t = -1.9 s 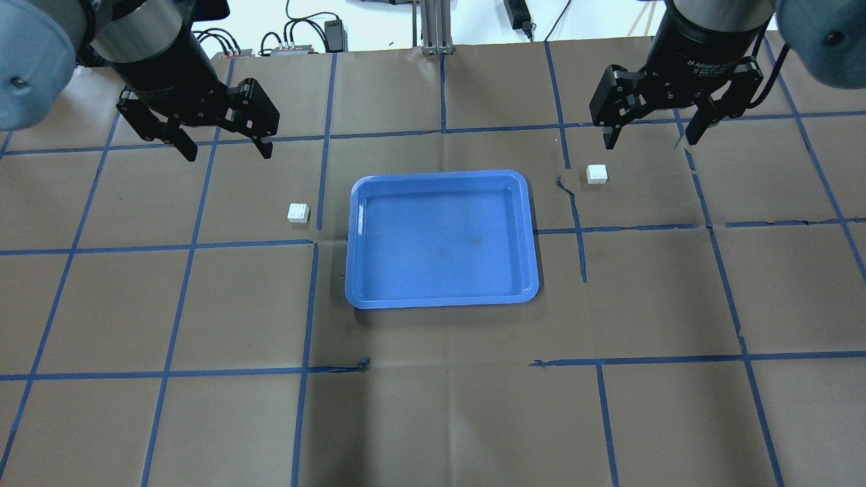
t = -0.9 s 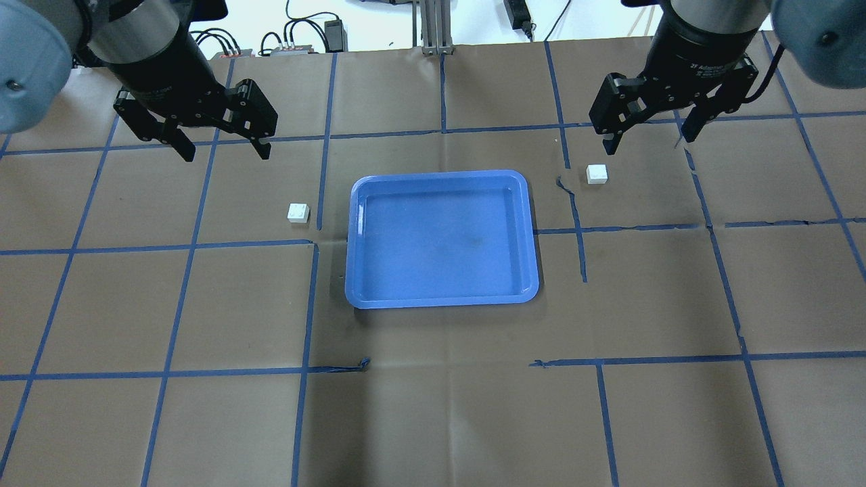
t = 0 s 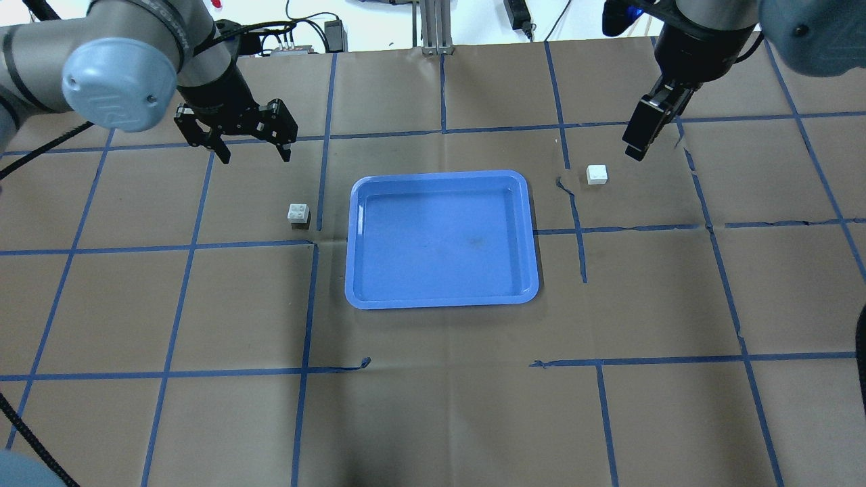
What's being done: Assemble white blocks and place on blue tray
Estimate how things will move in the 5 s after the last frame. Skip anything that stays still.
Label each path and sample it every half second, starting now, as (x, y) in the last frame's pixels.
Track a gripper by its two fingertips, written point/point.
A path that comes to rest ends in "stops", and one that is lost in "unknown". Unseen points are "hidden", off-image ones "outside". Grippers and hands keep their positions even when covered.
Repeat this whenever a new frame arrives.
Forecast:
small white block: (298, 214) (298, 214) (298, 214) (298, 214) (296, 213) (297, 208) (357, 207) (418, 216) (422, 219) (417, 221) (414, 229)
small white block: (597, 174) (597, 174) (597, 174) (597, 174) (597, 174) (597, 174) (597, 174) (597, 174) (597, 176) (602, 175) (613, 156)
robot's left gripper: (229, 159)/(285, 157) (255, 175)/(302, 174) (267, 197)/(310, 200) (276, 205)/(314, 207) (283, 207)/(308, 208) (291, 204)/(308, 204) (344, 194)/(361, 195) (412, 212)/(431, 212) (418, 210)/(435, 218) (420, 209)/(429, 224) (422, 220)/(426, 237)
robot's right gripper: (635, 154)/(671, 113) (671, 133)/(677, 85) (670, 110)/(656, 66) (638, 127)/(624, 88) (621, 159)/(612, 120) (609, 185)/(600, 146) (606, 193)/(597, 154) (604, 197)/(596, 160) (601, 192)/(595, 164) (602, 184)/(599, 169) (613, 165)/(611, 150)

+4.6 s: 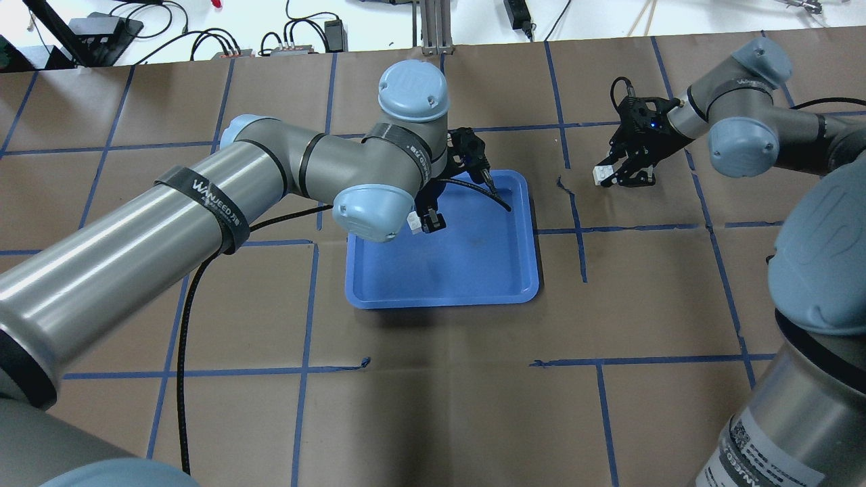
small white block: (415, 222) (414, 231) (421, 238) (430, 239) stops
small white block: (604, 174) (615, 151) (618, 144) (610, 151) (608, 154) (576, 172) (523, 189) (477, 205) (454, 218) (458, 225) (458, 231)
robot's left gripper: (421, 211)/(428, 227) (423, 222)/(426, 238) (432, 229)/(434, 248) (436, 215)/(441, 258) (416, 190)/(426, 236) (348, 176)/(373, 222) (240, 187)/(286, 226) (179, 185)/(250, 202) (156, 175)/(233, 175) stops
robot's right gripper: (604, 183)/(601, 168) (616, 159)/(613, 144) (616, 154)/(614, 137) (608, 163)/(606, 145) (607, 166)/(605, 148) (577, 185)/(575, 167) (522, 200)/(521, 183) (470, 216)/(471, 199) (452, 227)/(454, 211) (456, 237)/(459, 221) (457, 240)/(459, 224)

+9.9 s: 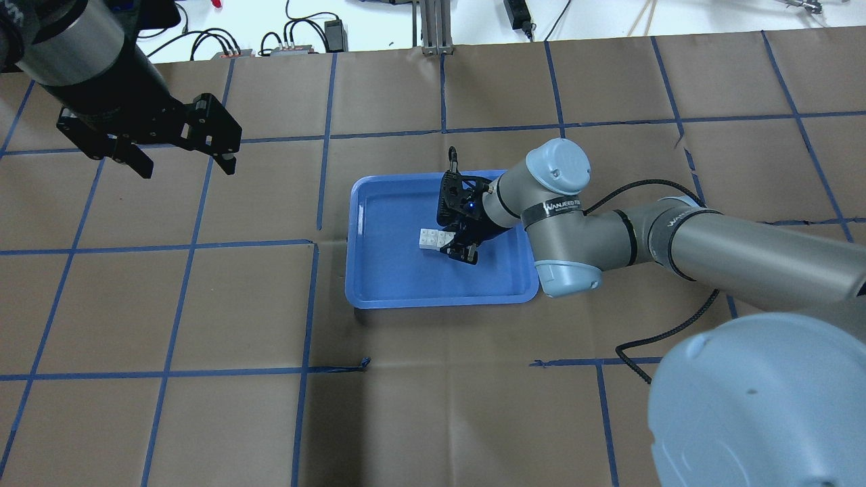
robot's right gripper: (444, 250)/(447, 234) (444, 250)/(446, 234) (442, 253)/(444, 231) (442, 255)/(447, 220) (454, 235)/(462, 192) (497, 214)/(514, 173) (549, 195)/(589, 162) (588, 157)/(653, 142) (617, 132)/(694, 129) (602, 142)/(679, 140) (600, 151)/(676, 149)

